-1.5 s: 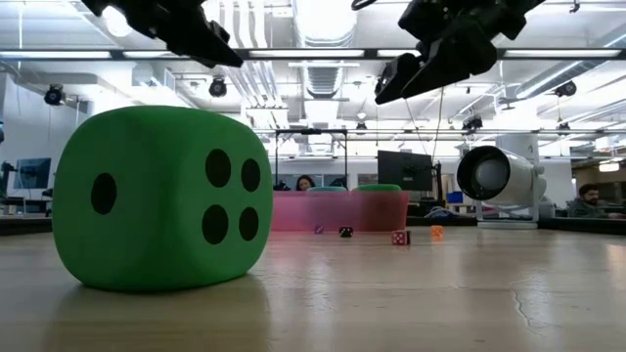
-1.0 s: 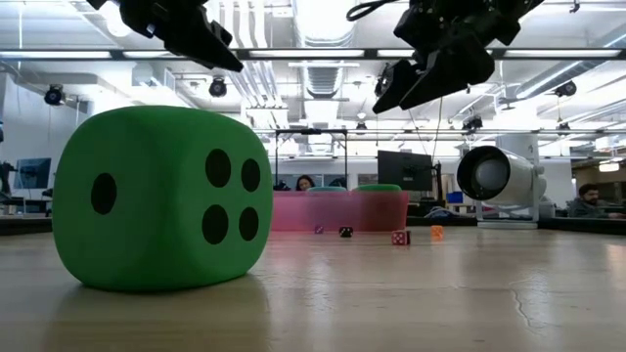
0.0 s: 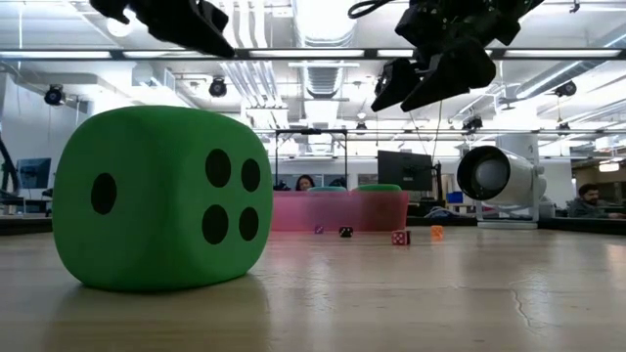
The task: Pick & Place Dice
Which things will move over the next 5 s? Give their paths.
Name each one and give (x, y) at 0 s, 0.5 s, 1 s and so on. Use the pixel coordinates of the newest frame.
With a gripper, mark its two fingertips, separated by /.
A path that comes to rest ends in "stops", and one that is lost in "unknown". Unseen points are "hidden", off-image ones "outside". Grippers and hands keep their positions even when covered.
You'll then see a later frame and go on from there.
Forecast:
robot's left gripper: (234, 55)/(233, 55) (219, 74)/(218, 74) (193, 72)/(192, 72) (182, 73)/(180, 72) (190, 75)/(121, 42) (210, 117)/(135, 94) (229, 112)/(141, 66) (228, 127)/(142, 85) (226, 143)/(136, 102) (230, 152)/(144, 117) (220, 138)/(137, 112)

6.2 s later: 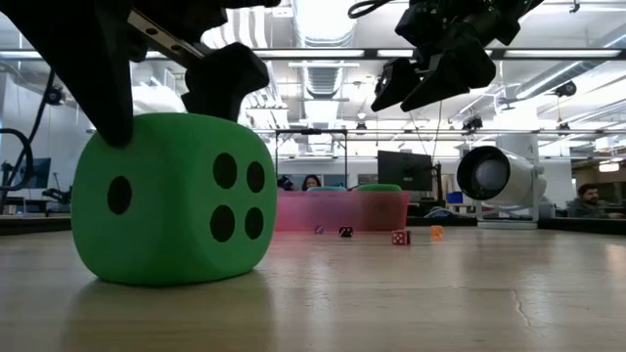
large green foam die: (174, 199) (174, 199) (174, 199) (220, 191) (230, 191) (242, 172) (278, 120) (286, 124) (298, 123) (313, 119) (306, 138)
robot's left gripper: (220, 170)/(121, 150) (222, 180)/(127, 158) (225, 180)/(139, 163) (248, 154)/(194, 158) (251, 161)/(199, 162) (260, 139)/(227, 144) (279, 87)/(274, 88) (283, 98)/(285, 102) (287, 116)/(295, 120) (303, 107)/(311, 109) (298, 125)/(304, 127)

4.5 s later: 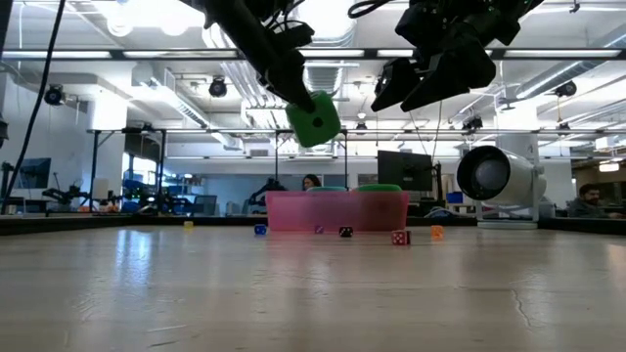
large green foam die: (313, 119) (306, 138) (303, 151) (314, 163) (320, 171) (321, 197) (326, 206) stops
robot's left gripper: (303, 107)/(311, 109) (298, 125)/(304, 127) (295, 138)/(300, 141) (306, 152)/(310, 155) (314, 158)/(319, 161) (313, 159)/(320, 161) (316, 144)/(322, 145) (279, 104)/(280, 98) (233, 137)/(233, 136) (219, 156)/(219, 158) (194, 167)/(200, 168)

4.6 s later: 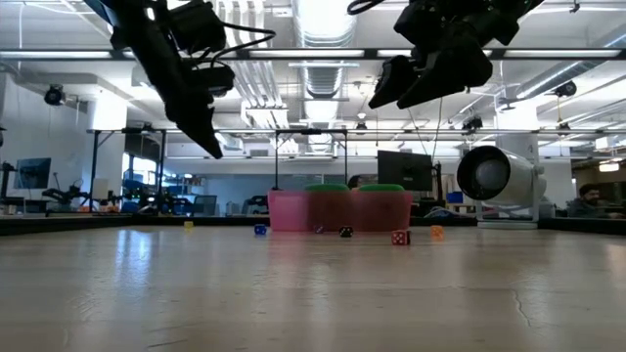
small yellow die: (188, 225) (188, 225) (188, 225) (188, 225) (188, 225) (188, 225) (194, 218) (222, 194) (270, 162) (284, 177) hidden
robot's left gripper: (218, 156)/(220, 158) (188, 171)/(194, 173) (192, 199)/(197, 202) (190, 217)/(194, 220) (188, 225)/(193, 227) (187, 226)/(191, 228) (188, 226)/(190, 227) (219, 194)/(222, 194) (269, 164)/(272, 163) (284, 177)/(288, 177) (280, 180)/(290, 180)

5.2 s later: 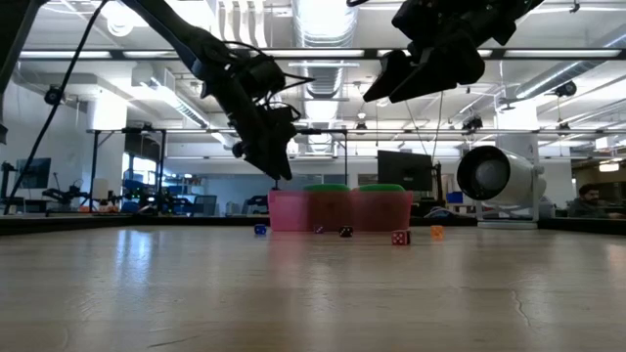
robot's left gripper: (279, 179)/(290, 178) (266, 181)/(263, 182) (265, 200)/(260, 200) (265, 213)/(260, 213) (265, 221)/(262, 222) (260, 227)/(257, 228) (265, 224)/(262, 225) (266, 224)/(265, 225) (261, 228)/(260, 229) (263, 228)/(262, 228) (268, 241)/(267, 241)

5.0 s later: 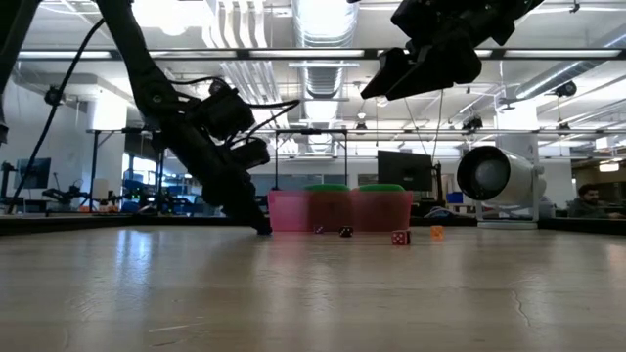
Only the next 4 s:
small blue die: (263, 230) (261, 230) (260, 230) (267, 219) (281, 193) (291, 173) (285, 202) (286, 226) (286, 227)
robot's left gripper: (268, 241)/(267, 241) (262, 234)/(262, 234) (262, 233)/(262, 233) (263, 232)/(263, 232) (286, 179)/(286, 178) (294, 180)/(296, 180) (285, 183)/(289, 183) (285, 180)/(295, 178) (273, 147)/(278, 142)
robot's right gripper: (387, 96)/(362, 97) (387, 97)/(363, 97) (387, 97)/(363, 98) (387, 97)/(363, 98) (387, 97)/(363, 98) (387, 97)/(363, 97) (387, 96)/(363, 97) (387, 97)/(362, 97) (401, 105)/(374, 111)

